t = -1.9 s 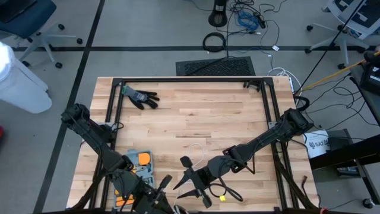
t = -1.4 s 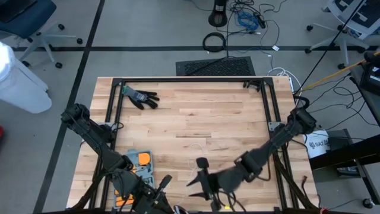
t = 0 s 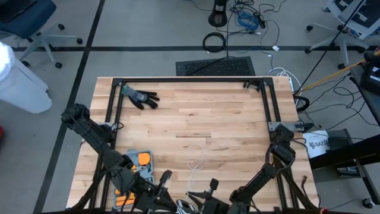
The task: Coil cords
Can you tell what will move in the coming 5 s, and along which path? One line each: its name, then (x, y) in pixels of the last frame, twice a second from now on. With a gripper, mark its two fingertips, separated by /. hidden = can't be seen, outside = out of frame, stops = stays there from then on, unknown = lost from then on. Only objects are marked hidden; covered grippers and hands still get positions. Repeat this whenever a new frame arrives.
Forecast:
small cord spool: (186, 207) (186, 202) (190, 193) (190, 193) (188, 197) (190, 196) (190, 200) (191, 204) (191, 204) (192, 203) (194, 202)
robot's left gripper: (178, 212)/(178, 212) (180, 206)/(180, 206) (184, 196)/(184, 196) (183, 196)/(183, 197) (181, 200)/(181, 201) (183, 200)/(183, 200) (185, 203)/(185, 203) (184, 206)/(184, 206) (183, 207)/(183, 207) (183, 210)/(183, 210) (187, 204)/(187, 204)
robot's right gripper: (187, 193)/(187, 192) (200, 206)/(200, 206) (204, 205)/(204, 205) (205, 202)/(205, 202) (197, 190)/(197, 190) (190, 187)/(190, 187) (183, 186)/(183, 186) (182, 189)/(182, 189) (186, 191)/(183, 186) (200, 194)/(197, 186) (187, 199)/(187, 188)

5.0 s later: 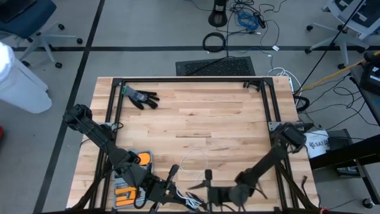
small cord spool: (194, 202) (196, 197) (197, 193) (190, 195) (183, 192) (182, 189) (184, 188) (188, 190) (192, 195) stops
thin white cord: (191, 180) (193, 178) (194, 176) (193, 174) (193, 175) (193, 176) (193, 173) (193, 171) (192, 173) stops
robot's left gripper: (187, 204)/(187, 204) (188, 201)/(188, 202) (191, 196)/(191, 197) (185, 196)/(184, 196) (176, 193)/(176, 193) (175, 190)/(175, 190) (176, 187)/(176, 188) (181, 192)/(181, 193) (185, 197)/(185, 197) (186, 198)/(186, 198) (189, 196)/(188, 196)
robot's right gripper: (187, 199)/(187, 188) (179, 193)/(180, 183) (182, 186)/(182, 186) (190, 195)/(190, 195) (198, 200)/(198, 200) (206, 194)/(206, 194) (206, 185)/(206, 185) (191, 180)/(191, 180) (188, 180)/(188, 180) stops

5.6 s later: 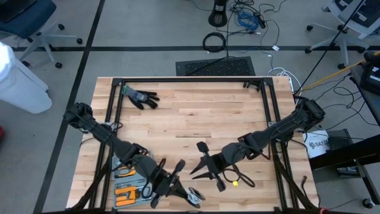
small cord spool: (195, 197) (192, 202) (192, 202) (191, 202) (190, 203) (189, 202) (187, 200) (188, 196) (189, 197) (190, 200) (191, 204)
robot's left gripper: (188, 198)/(188, 198) (186, 204)/(185, 204) (185, 204)/(185, 204) (184, 206)/(184, 206) (183, 206)/(183, 206) (182, 203)/(182, 203) (180, 201)/(180, 201) (180, 198)/(180, 198) (182, 199)/(182, 200) (184, 202)/(184, 203) (184, 205)/(183, 205)
robot's right gripper: (192, 179)/(191, 175) (203, 186)/(201, 179) (192, 194)/(194, 185) (188, 196)/(189, 189) (187, 195)/(187, 195) (196, 205)/(196, 205) (204, 208)/(204, 208) (205, 198)/(205, 198) (193, 192)/(193, 192) (185, 188)/(185, 188) (184, 186)/(182, 184)

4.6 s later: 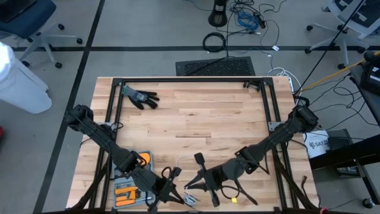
small cord spool: (191, 200) (191, 205) (187, 210) (185, 212) (187, 211) (188, 208) (190, 205) (191, 202) (190, 200) (191, 195) (190, 193)
thin white cord: (189, 178) (187, 182) (185, 184) (184, 185) (186, 184) (187, 185) (189, 185) (190, 185) (190, 185) (192, 190) (195, 198)
robot's left gripper: (184, 202)/(184, 203) (184, 205)/(183, 205) (181, 213)/(180, 213) outside outside (184, 209)/(184, 210) (185, 207)/(185, 207) (186, 206)/(185, 207) (186, 204)/(185, 205) (185, 198)/(185, 198) (185, 195)/(185, 195)
robot's right gripper: (185, 188)/(185, 188) (184, 186)/(182, 182) (186, 179)/(184, 174) (190, 180)/(188, 175) (197, 177)/(197, 172) (193, 192)/(195, 187) (189, 190)/(191, 185) (186, 185)/(188, 182) (189, 188)/(189, 188) (197, 203)/(197, 203) outside

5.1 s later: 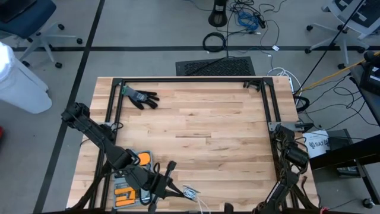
small cord spool: (190, 193) (186, 201) (183, 205) (183, 208) (183, 210) (182, 212) (184, 212) (186, 209) (189, 200) (191, 190) (192, 177)
thin white cord: (195, 200) (194, 203) (188, 208) (186, 208) (184, 208) (182, 206) (183, 207) (185, 207) (188, 201) (189, 191) (191, 180)
robot's left gripper: (185, 195)/(185, 195) (178, 203)/(178, 204) (175, 207)/(174, 208) (174, 209)/(174, 209) (175, 213)/outside outside outside (180, 212)/(180, 212) (181, 199)/(181, 200) (182, 196)/(182, 196) (188, 178)/(187, 178)
robot's right gripper: outside outside outside outside (184, 198)/(184, 198) (177, 189)/(177, 189) (180, 188)/(180, 188) (184, 197)/(184, 197) (189, 194)/(189, 194) (194, 190)/(194, 185) (204, 186)/(205, 179)

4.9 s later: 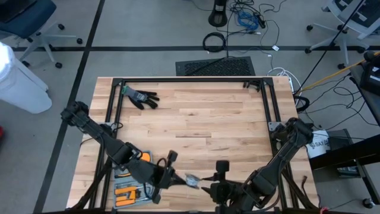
small cord spool: (192, 181) (191, 165) (189, 158) (190, 155) (190, 155) (190, 155) (189, 156) (184, 157) (178, 162) (175, 171) (180, 172)
thin white cord: (191, 184) (190, 169) (190, 164) (190, 163) (190, 162) (190, 162) (189, 162) (186, 163) (184, 169) (186, 175) (189, 175)
robot's left gripper: (186, 183)/(186, 183) (184, 167)/(184, 168) (183, 159)/(183, 160) (184, 157)/(184, 158) (184, 157)/(184, 158) (184, 157)/(184, 158) (184, 157)/(184, 158) (177, 159)/(177, 159) (171, 163)/(171, 163) (169, 173)/(168, 174) (175, 171)/(174, 172)
robot's right gripper: (202, 187)/(203, 180) (198, 180)/(199, 173) (184, 169)/(187, 163) (178, 164)/(179, 158) (180, 163)/(181, 158) (177, 158)/(179, 154) (177, 156)/(177, 156) (183, 170)/(183, 170) (195, 187)/(195, 187) (199, 184)/(199, 184) (202, 187)/(202, 187)

